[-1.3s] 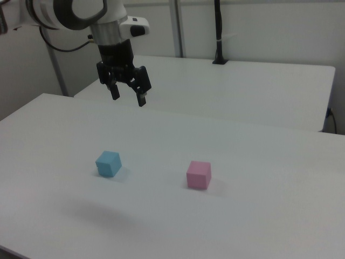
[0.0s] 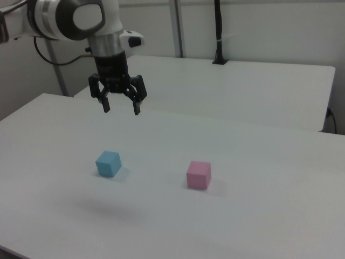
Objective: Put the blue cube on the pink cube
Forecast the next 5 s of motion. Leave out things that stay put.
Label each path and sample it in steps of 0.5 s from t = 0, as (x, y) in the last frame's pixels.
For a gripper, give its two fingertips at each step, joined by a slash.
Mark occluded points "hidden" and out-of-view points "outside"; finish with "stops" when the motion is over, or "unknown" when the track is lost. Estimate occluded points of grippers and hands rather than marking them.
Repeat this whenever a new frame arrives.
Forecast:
blue cube: (108, 164) (108, 164) (108, 164) (108, 164) (109, 163) (110, 161) (128, 156) (158, 151) (182, 148) (188, 157) (193, 162)
gripper: (136, 113)/(109, 111) (130, 141)/(104, 139) (120, 161)/(98, 158) (116, 162)/(96, 158) (113, 163)/(94, 159) (114, 164)/(102, 161) (132, 145)/(121, 143) (173, 137)/(159, 135) (191, 149)/(176, 149) (198, 159)/(182, 158) (202, 161)/(184, 161)

